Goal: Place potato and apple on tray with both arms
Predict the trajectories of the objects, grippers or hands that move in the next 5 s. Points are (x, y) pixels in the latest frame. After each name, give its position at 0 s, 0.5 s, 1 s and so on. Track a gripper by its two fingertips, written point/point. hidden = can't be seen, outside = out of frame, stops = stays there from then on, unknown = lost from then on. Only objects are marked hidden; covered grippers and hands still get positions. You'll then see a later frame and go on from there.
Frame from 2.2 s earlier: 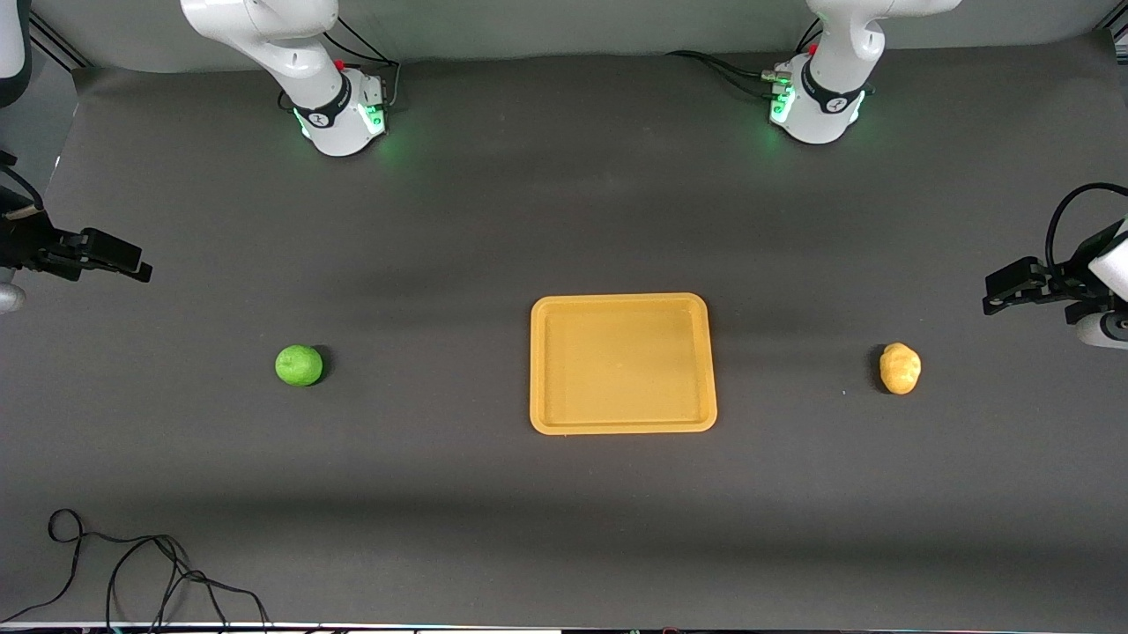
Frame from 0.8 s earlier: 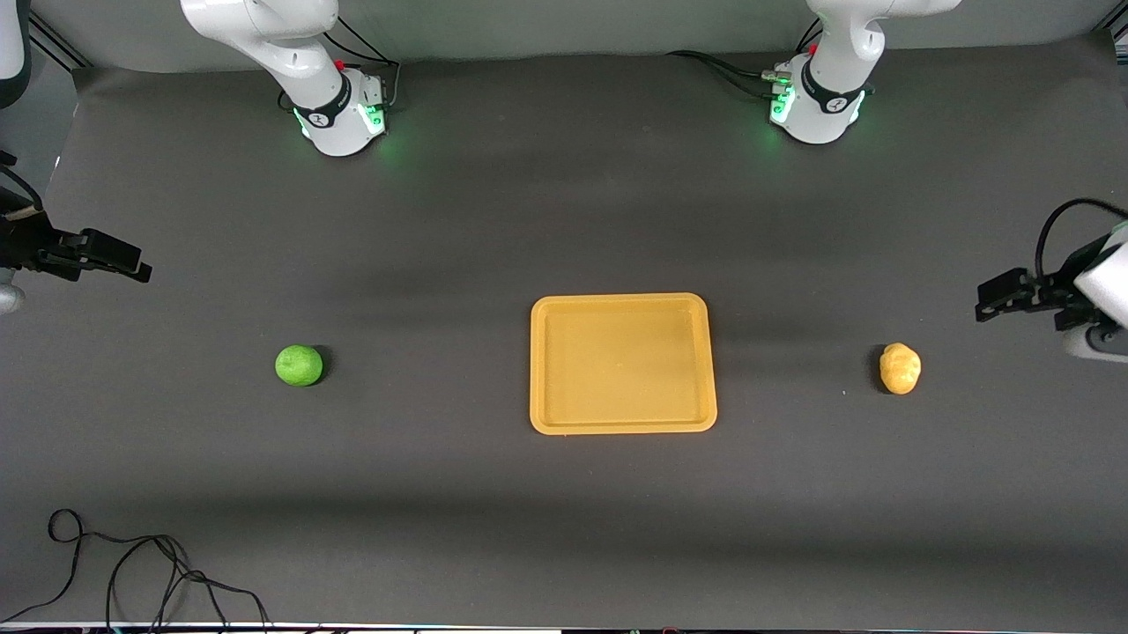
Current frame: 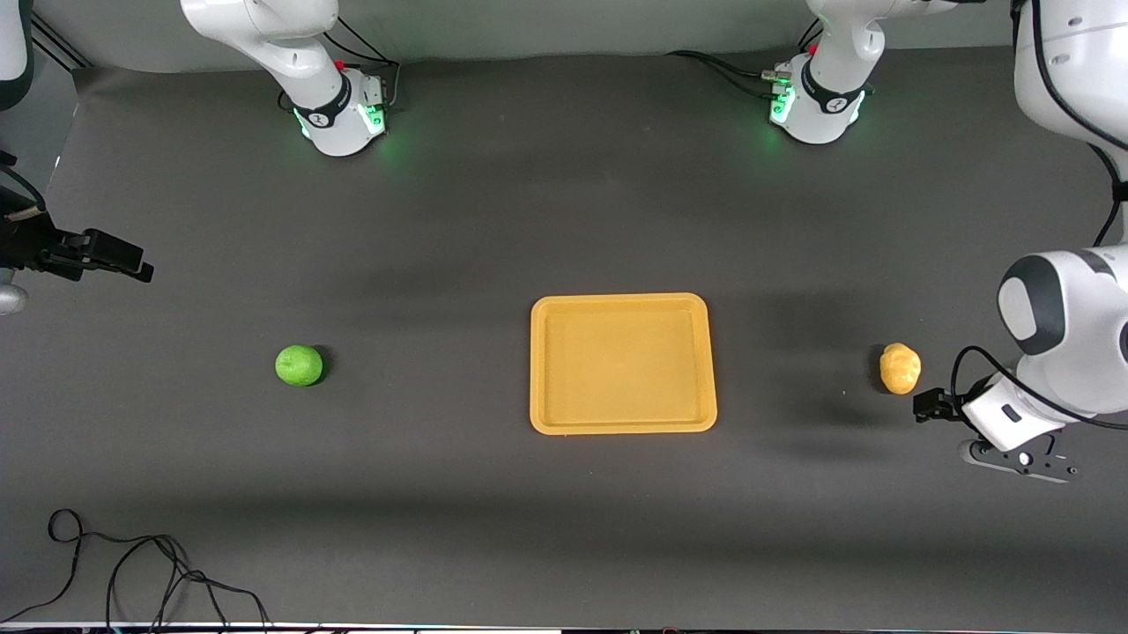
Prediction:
yellow potato: (899, 368) (899, 368) (899, 368) (899, 368) (899, 368) (897, 367) (894, 364) (894, 362) (884, 363) (845, 364) (727, 347)
robot's left gripper: (921, 418)/(979, 430) (900, 430)/(952, 439) (899, 403)/(948, 411) (895, 385)/(944, 393) (883, 384)/(923, 391) (889, 390)/(913, 394) (880, 384)/(930, 393) (874, 373)/(922, 382) (875, 373)/(907, 379) (827, 375)/(858, 379) (703, 355)/(733, 354)

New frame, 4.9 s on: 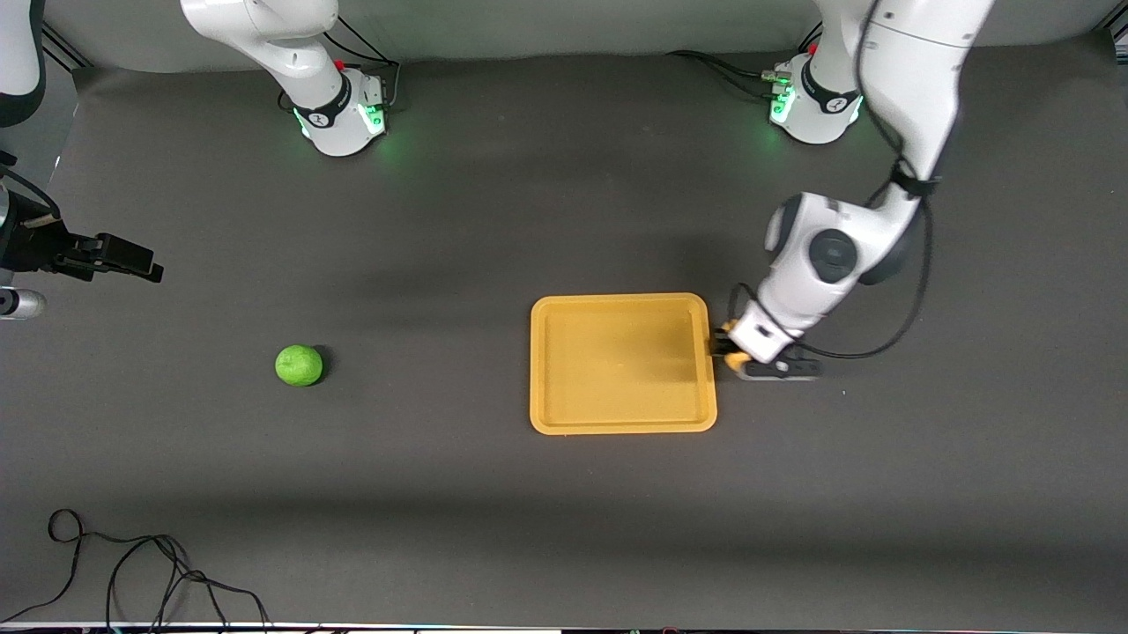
yellow potato: (737, 349) (683, 339) (662, 343) hidden hidden hidden hidden (661, 343) stops
robot's left gripper: (722, 359)/(752, 359) (667, 347)/(696, 344) (649, 356)/(677, 350) (638, 358)/(678, 350) (640, 364)/(684, 354) (718, 352)/(774, 346) (888, 302)/(954, 303) (976, 286)/(1046, 290) (976, 286)/(1045, 290) (986, 272)/(1056, 275) (986, 271)/(1057, 275)
robot's right gripper: (95, 274)/(157, 275) (95, 274)/(157, 275) (94, 273)/(156, 275) (94, 273)/(156, 275) (94, 273)/(156, 275) (80, 285)/(142, 284) (139, 324)/(196, 322) (224, 355)/(274, 352) (255, 366)/(300, 365) (267, 363)/(311, 363) (278, 366)/(313, 365)

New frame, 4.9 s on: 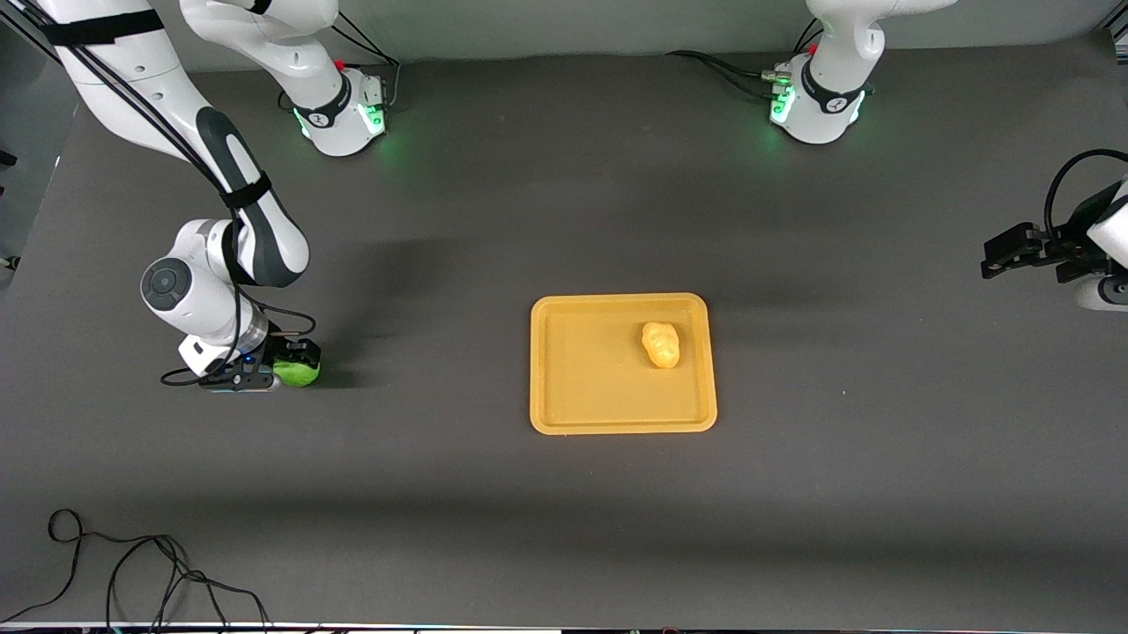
green apple: (296, 365) (241, 342) (243, 323) (456, 321) (577, 333) (592, 356) stops
robot's left gripper: (987, 271)/(1056, 275) (989, 267)/(1064, 271) (973, 267)/(1049, 271) (993, 263)/(1071, 268) stops
robot's right gripper: (278, 364)/(313, 363) (233, 356)/(273, 353) (201, 325)/(250, 318) (429, 315)/(479, 315) (555, 330)/(599, 331) (572, 360)/(611, 361) (575, 359)/(612, 360) (578, 359)/(615, 359) (575, 360)/(622, 361) (522, 341)/(582, 345) (328, 312)/(398, 309)

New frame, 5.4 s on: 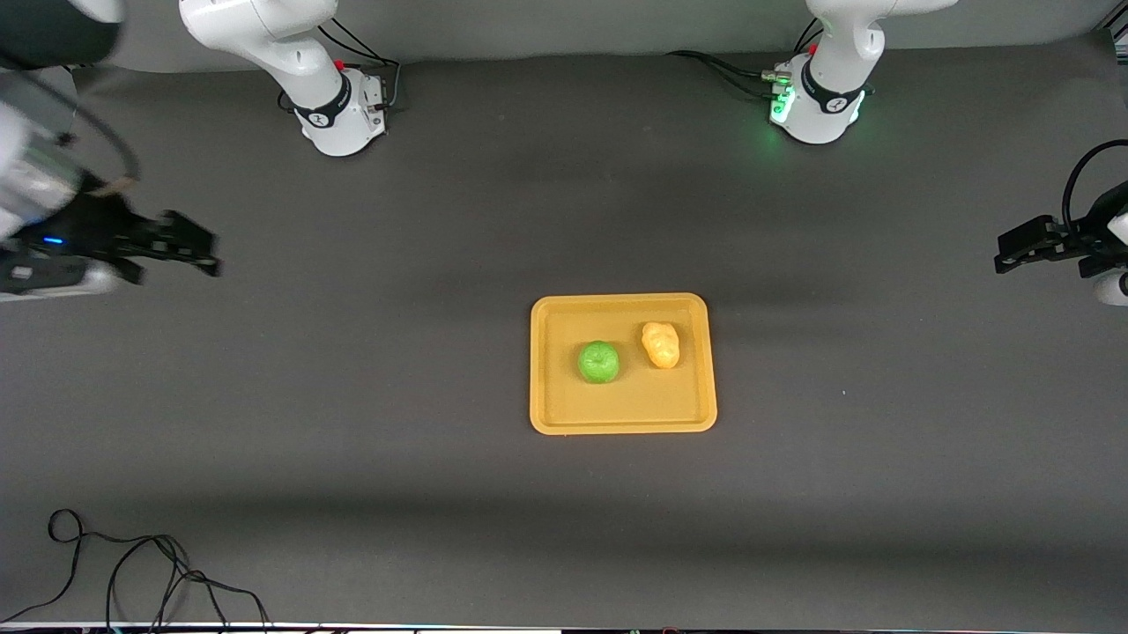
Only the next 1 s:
robot's right gripper: (145, 277)/(215, 270) (69, 265)/(134, 267) (72, 266)/(138, 268)

